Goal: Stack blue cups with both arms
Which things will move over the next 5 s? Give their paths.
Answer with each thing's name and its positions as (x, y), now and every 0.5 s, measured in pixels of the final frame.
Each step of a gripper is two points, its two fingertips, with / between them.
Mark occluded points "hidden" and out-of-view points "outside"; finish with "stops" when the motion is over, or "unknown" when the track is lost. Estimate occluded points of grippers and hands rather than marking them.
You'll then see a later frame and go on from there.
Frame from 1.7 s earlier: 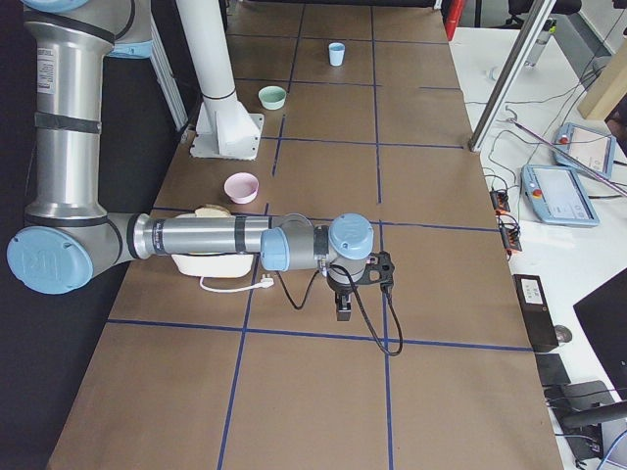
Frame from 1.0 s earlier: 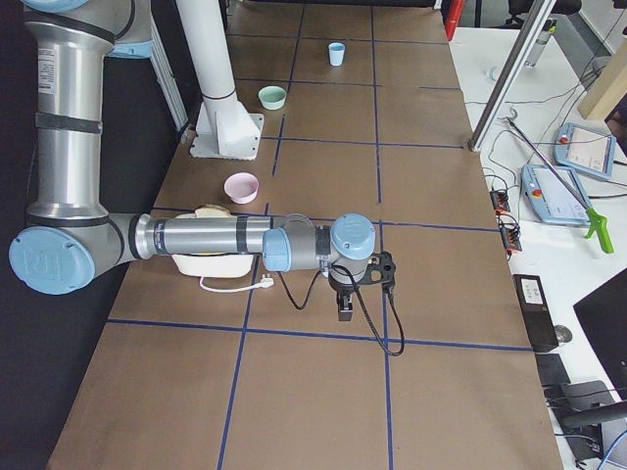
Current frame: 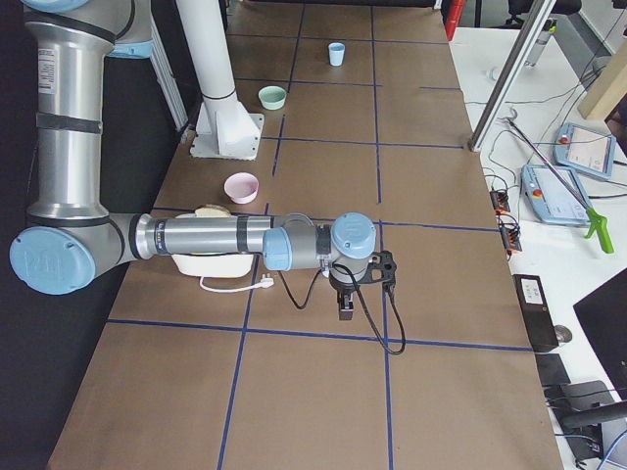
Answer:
light blue cup: (336, 54) (336, 54) (336, 54) (336, 54) (336, 54) (338, 59) (341, 70) (345, 81) (343, 96) (340, 113) (336, 130)
left gripper: outside outside outside (344, 29)/(344, 26) (337, 44)/(337, 40) (337, 54)/(337, 50) (341, 64)/(341, 60) (345, 75)/(345, 71) (344, 90)/(344, 86) (340, 108)/(340, 103) (337, 125)/(337, 120)
right gripper: (346, 319)/(346, 311) (347, 319)/(347, 311) (348, 319)/(348, 311) (349, 318)/(349, 310) (351, 316)/(351, 308) (351, 315)/(351, 307) (350, 314)/(350, 306) (350, 313)/(350, 305) (350, 311)/(350, 303) stops

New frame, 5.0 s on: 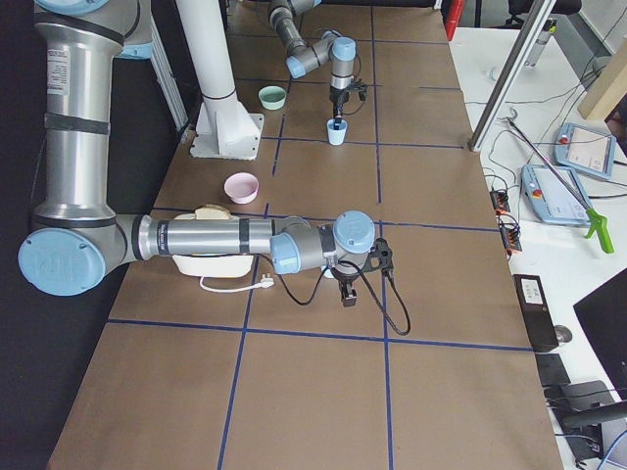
light blue cup: (331, 263) (331, 263) (331, 263) (333, 260) (336, 252) (339, 235) (342, 188) (345, 140) (345, 116) (342, 121) (339, 127)
left gripper: (337, 126)/(337, 121) (344, 120)/(344, 115) (350, 115)/(350, 109) (355, 103)/(355, 98) (358, 86)/(358, 81) (360, 71)/(360, 66) (358, 63)/(358, 59) (356, 55)/(356, 51) (355, 52)/(355, 48) (355, 55)/(355, 51) (356, 58)/(356, 55)
right gripper: (349, 305)/(349, 299) (344, 300)/(344, 293) (339, 295)/(339, 288) (338, 285)/(338, 278) (341, 270)/(342, 263) (344, 247)/(344, 240) (343, 197)/(344, 190) (343, 147)/(345, 141) (341, 120)/(343, 114) (338, 122)/(340, 117) (334, 125)/(336, 120)

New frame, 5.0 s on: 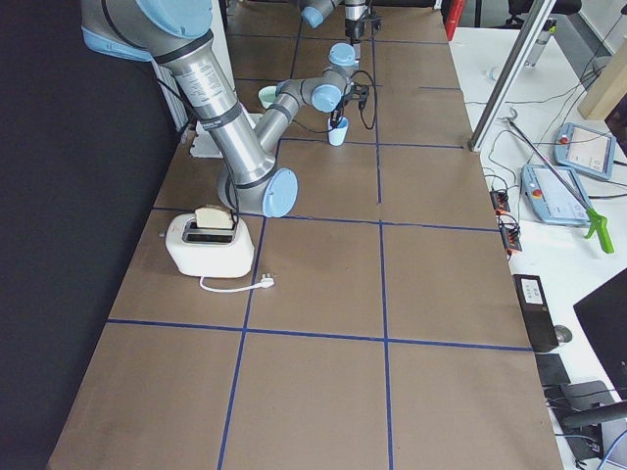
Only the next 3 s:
left gripper: (356, 59)/(356, 55) (357, 49)/(357, 45) (358, 42)/(358, 38) outside outside outside outside
right gripper: (334, 125)/(336, 120) (353, 160)/(355, 155) (371, 203)/(371, 198) (386, 266)/(383, 262) (401, 330)/(395, 325) (401, 341)/(395, 336) (397, 340)/(391, 334)

